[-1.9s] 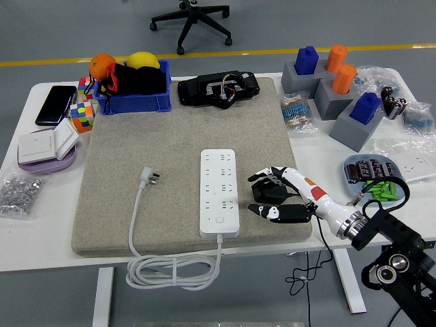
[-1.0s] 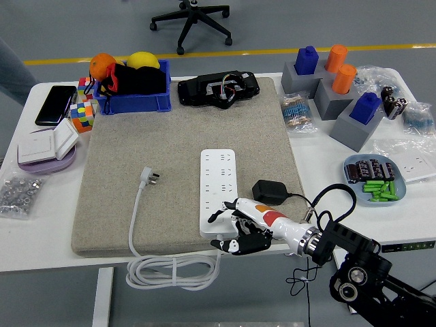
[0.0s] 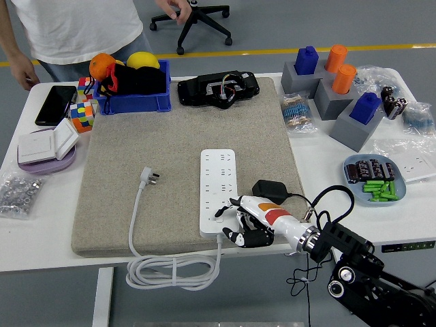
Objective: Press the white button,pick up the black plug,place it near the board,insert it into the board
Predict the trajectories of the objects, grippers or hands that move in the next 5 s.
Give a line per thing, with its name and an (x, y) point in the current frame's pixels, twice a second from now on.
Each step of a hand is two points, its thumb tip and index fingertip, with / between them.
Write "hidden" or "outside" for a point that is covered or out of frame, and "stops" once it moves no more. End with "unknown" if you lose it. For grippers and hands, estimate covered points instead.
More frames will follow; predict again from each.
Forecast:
white and black robot hand: (223, 229)/(216, 216) (225, 230)/(218, 218) (227, 230)/(219, 219) (226, 225)/(217, 215) (223, 207)/(214, 193) (241, 206)/(236, 178) (241, 208)/(240, 164) (246, 197)/(246, 155) (257, 204)/(257, 168) (261, 201)/(261, 175) (261, 199)/(260, 177)
human hand on the left: (38, 82)/(31, 90) (75, 55)/(71, 60) (101, 38)/(97, 41) (106, 40)/(102, 44) (104, 46)/(100, 50) stops
human hand on the right: (174, 18)/(181, 24) (186, 103)/(217, 109) (195, 155)/(238, 161) (197, 159)/(236, 161) stops

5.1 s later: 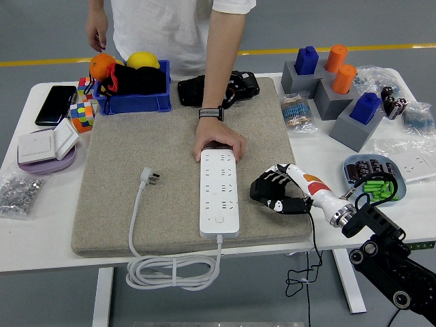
black power adapter plug: (268, 191) (268, 187) (260, 177) (239, 184) (234, 195) (234, 199) stops
white and black robot hand: (260, 199)/(260, 177) (261, 195)/(260, 171) (254, 187)/(251, 161) (235, 195)/(230, 168) (229, 205)/(224, 179) (228, 209)/(223, 184) stops

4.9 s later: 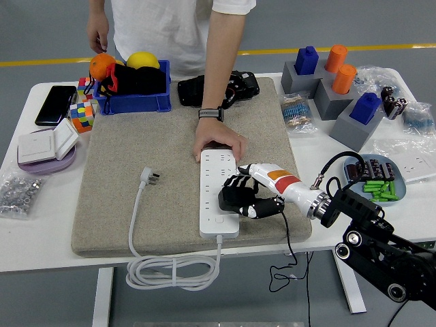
white and black robot hand: (232, 207)/(225, 184) (229, 209)/(223, 186) (227, 211)/(222, 187) (227, 212)/(222, 189) (227, 214)/(222, 190) (227, 215)/(222, 191) (234, 210)/(218, 182) (246, 181)/(235, 150) (319, 151)/(323, 120) (372, 144)/(386, 116) (397, 136)/(414, 110)
human hand on the left: (106, 48)/(102, 54) (107, 49)/(103, 54) (107, 49)/(104, 55) (108, 50)/(105, 55) (107, 49)/(103, 53) (88, 42)/(83, 48) (81, 45)/(76, 50) (90, 46)/(86, 51) (63, 39)/(59, 42) outside outside
human hand on the right: (198, 161)/(237, 161) (197, 162)/(237, 161) (197, 162)/(236, 161) (197, 162)/(236, 162) (197, 163)/(236, 163) (197, 164)/(236, 163) (197, 163)/(236, 161) (196, 162)/(235, 160) (191, 115)/(225, 111) (74, 53)/(83, 48) outside

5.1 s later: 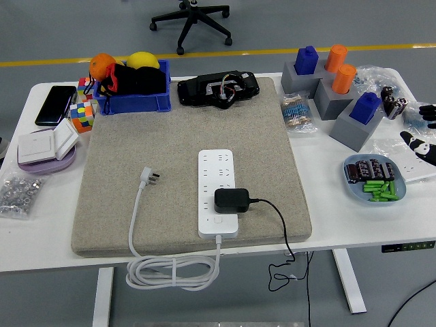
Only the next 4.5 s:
white and black robot hand: (401, 134)/(419, 108) (405, 130)/(423, 107) (409, 131)/(426, 110) (413, 132)/(429, 113) (416, 134)/(431, 115) (417, 132)/(431, 114) (415, 127)/(430, 108) (409, 124)/(423, 105) (411, 126)/(425, 107) (413, 129)/(426, 110)

